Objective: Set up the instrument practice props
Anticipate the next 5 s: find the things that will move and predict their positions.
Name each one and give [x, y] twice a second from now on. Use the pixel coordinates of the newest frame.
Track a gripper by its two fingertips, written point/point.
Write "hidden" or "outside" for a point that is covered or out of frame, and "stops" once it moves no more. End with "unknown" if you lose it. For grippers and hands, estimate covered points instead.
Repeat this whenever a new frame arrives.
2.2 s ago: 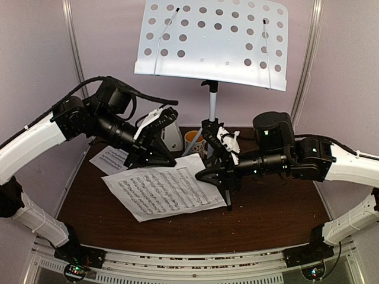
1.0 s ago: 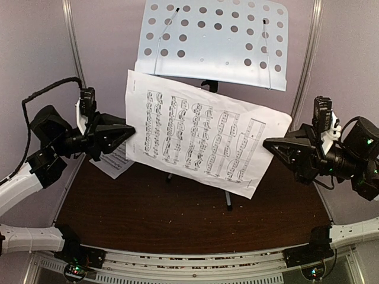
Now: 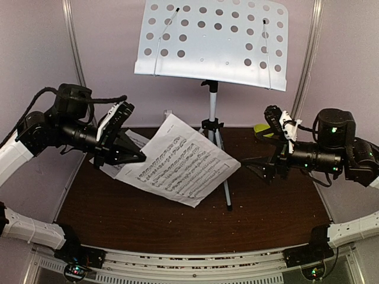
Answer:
sheet music page: [179, 164] [183, 186] [187, 189] [188, 172] [203, 87] [223, 22] [218, 18] [226, 18] [226, 20] [222, 21] [216, 22]
robot's left gripper: [145, 157]/[145, 157] [152, 170]/[152, 170] [153, 165]/[153, 165] [148, 135]/[147, 153] [116, 80]/[123, 96] [120, 32]/[130, 41] [144, 27]/[156, 32] [153, 26]/[162, 30] [161, 27]/[170, 31] [167, 32]/[168, 32] [168, 31]/[168, 31]
robot's right gripper: [242, 163]/[256, 136] [217, 185]/[223, 158] [215, 187]/[217, 178] [219, 178]/[219, 178] [246, 94]/[246, 94] [263, 16]/[263, 16] [256, 18]/[256, 18] [263, 21]/[263, 21] [261, 23]/[261, 23] [256, 24]/[256, 24] [250, 22]/[250, 22]

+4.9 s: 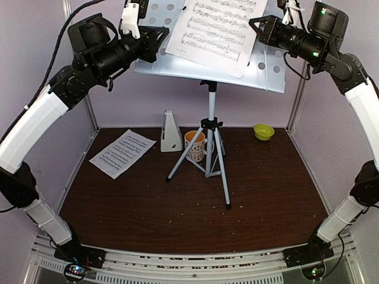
sheet music page: [218, 21] [204, 23] [193, 24] [186, 26] [180, 31] stops
robot's left gripper: [167, 31]/[168, 31] [167, 31]/[167, 31] [167, 30]/[168, 30] [167, 31]/[167, 31] [167, 30]/[167, 31] [167, 30]/[167, 30] [167, 30]/[167, 31] [161, 27]/[170, 30] [134, 21]/[161, 28] [78, 80]/[100, 73] [108, 127]/[125, 125]
robot's right gripper: [251, 22]/[251, 22] [236, 19]/[236, 19] [225, 18]/[225, 18] [216, 19]/[216, 19] [209, 20]/[213, 19] [205, 19]/[208, 19] [199, 22]/[209, 20] [197, 22]/[216, 19] [197, 23]/[224, 20] [225, 15]/[250, 15] [243, 57]/[264, 52]

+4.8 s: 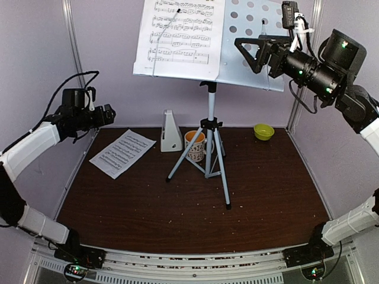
sheet music page: [122, 153] [122, 153] [122, 153] [122, 153] [122, 153] [122, 153] [122, 153] [122, 153] [128, 154] [144, 157] [146, 159]
robot's left gripper: [97, 119]/[116, 114] [121, 132]/[136, 136] [136, 133]/[146, 144] [144, 142]/[150, 154] [145, 143]/[148, 150] [143, 146]/[143, 146] [98, 133]/[112, 128] [102, 149]/[115, 139] [106, 153]/[120, 142] [127, 168]/[144, 159] [120, 169]/[133, 158]
robot's right gripper: [236, 41]/[258, 37] [256, 76]/[277, 70] [264, 87]/[286, 81] [267, 88]/[289, 82] [268, 88]/[290, 83] [268, 88]/[290, 83] [272, 86]/[294, 82] [272, 86]/[294, 83] [274, 85]/[295, 82] [276, 86]/[297, 84] [273, 88]/[295, 85]

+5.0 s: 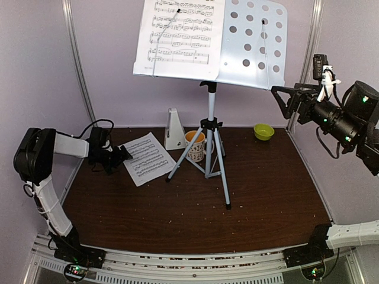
sheet music page: [146, 159] [150, 158] [153, 157] [155, 156] [155, 156] [155, 156] [155, 157] [152, 158] [149, 160] stops
robot's left gripper: [120, 169]/[133, 158] [129, 160]/[141, 149] [143, 156]/[152, 145] [151, 150]/[163, 140] [155, 146]/[171, 140] [157, 140]/[172, 135] [158, 143]/[174, 139] [165, 145]/[173, 143] [154, 137]/[154, 137] [144, 136]/[157, 134] [107, 147]/[116, 140]
robot's right gripper: [273, 88]/[295, 85] [270, 90]/[292, 86] [269, 89]/[291, 86] [267, 90]/[288, 87] [265, 91]/[286, 89] [265, 93]/[286, 90] [264, 94]/[285, 91] [264, 94]/[285, 91] [267, 94]/[287, 92] stops

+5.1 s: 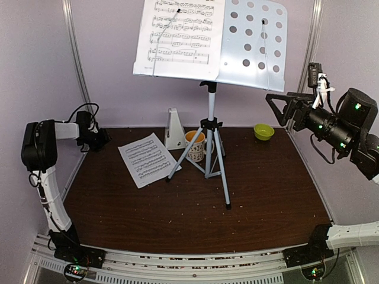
sheet music page: [149, 160] [149, 160] [150, 161] [149, 164] [125, 162] [141, 170] [163, 186] [170, 186] [174, 177] [179, 168] [209, 123]
robot's left gripper: [106, 147]/[114, 141] [117, 147]/[123, 141] [125, 148]/[128, 144] [127, 144]/[127, 144] [126, 129]/[126, 129] [138, 150]/[138, 150] [156, 154]/[156, 154] [158, 156]/[158, 156] [160, 154]/[160, 154] [163, 144]/[160, 152] [139, 129]/[141, 148]
robot's right gripper: [267, 96]/[287, 94] [263, 98]/[283, 96] [261, 99]/[282, 96] [261, 99]/[281, 96] [253, 113]/[271, 105] [234, 134]/[245, 113] [205, 159]/[213, 129] [188, 167]/[195, 143] [188, 160]/[192, 147] [187, 154]/[187, 154] [256, 99]/[256, 99]

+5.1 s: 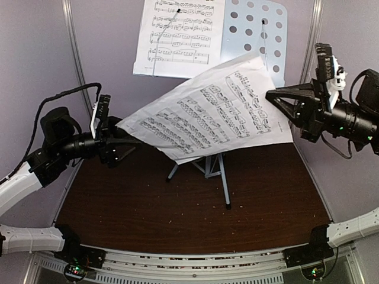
sheet music page: [216, 112] [214, 108] [205, 116] [187, 152] [190, 175] [204, 161] [222, 127] [227, 106] [236, 87] [240, 54] [242, 27]
robot's left gripper: [138, 126]/[141, 145] [157, 114]/[153, 134] [154, 113]/[154, 113] [157, 147]/[157, 147] [167, 164]/[167, 164] [173, 156]/[171, 162] [154, 121]/[157, 140] [174, 107]/[176, 130] [188, 103]/[187, 113] [197, 69]/[197, 69] [197, 9]/[197, 9]
robot's right gripper: [265, 94]/[265, 94] [282, 83]/[282, 83] [266, 108]/[270, 97] [246, 143]/[262, 119] [214, 162]/[227, 133] [206, 164]/[206, 164] [243, 126]/[243, 126] [259, 99]/[259, 99] [273, 83]/[273, 83] [274, 62]/[274, 62] [282, 18]/[285, 18]

